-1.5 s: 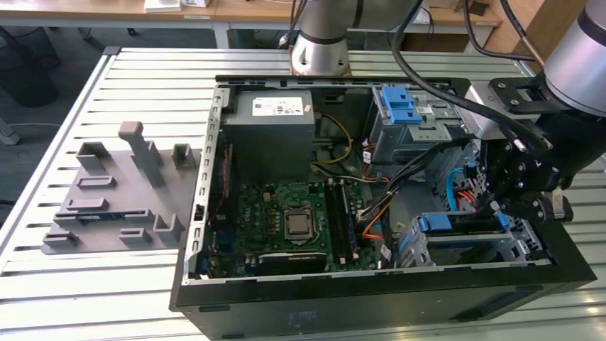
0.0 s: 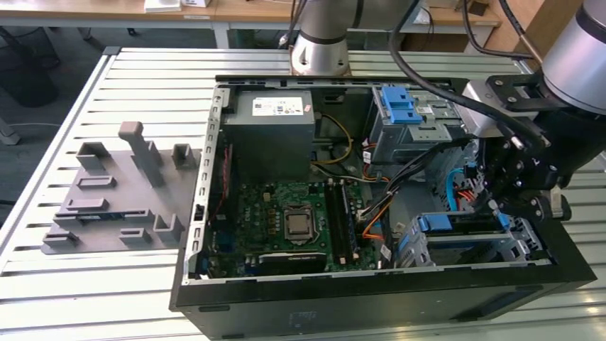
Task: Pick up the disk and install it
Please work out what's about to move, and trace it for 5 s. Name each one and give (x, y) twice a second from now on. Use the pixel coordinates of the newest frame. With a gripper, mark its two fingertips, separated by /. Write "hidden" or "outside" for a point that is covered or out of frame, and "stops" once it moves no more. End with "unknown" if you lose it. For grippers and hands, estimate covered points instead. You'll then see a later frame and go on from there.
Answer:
gripper: (484, 208)/(484, 209) (485, 205)/(486, 206) (477, 206)/(477, 206) (472, 205)/(472, 206) (476, 200)/(476, 200) (479, 196)/(479, 196) (473, 196)/(473, 196) (472, 194)/(473, 195) (473, 189)/(474, 190) (470, 183)/(471, 184) (470, 183)/(471, 184)

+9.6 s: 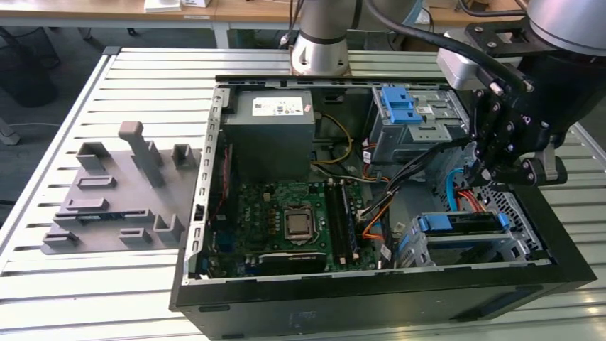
gripper: (477, 181)/(477, 181) (477, 180)/(477, 180) (476, 179)/(476, 179) (476, 179)/(476, 179) (473, 179)/(474, 179) (474, 178)/(474, 178) (462, 173)/(462, 174) (455, 174)/(455, 174) (449, 174)/(449, 174) (443, 174)/(443, 175) (437, 174)/(437, 175)

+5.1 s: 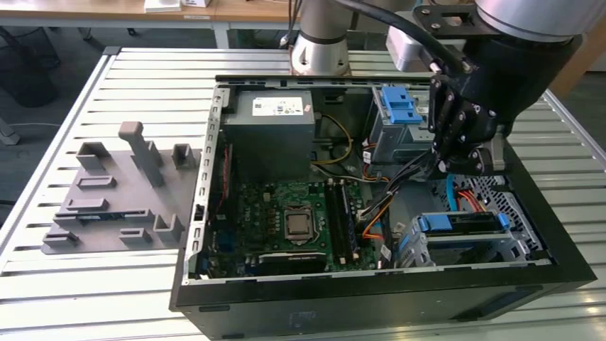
gripper: (435, 174)/(436, 175) (429, 175)/(429, 175) (427, 175)/(427, 175) (428, 175)/(429, 175) (431, 175)/(431, 175) (433, 175)/(433, 175) (434, 175)/(434, 175) (436, 174)/(436, 175) (439, 174)/(439, 175) (441, 174)/(441, 175) (448, 174)/(448, 174)

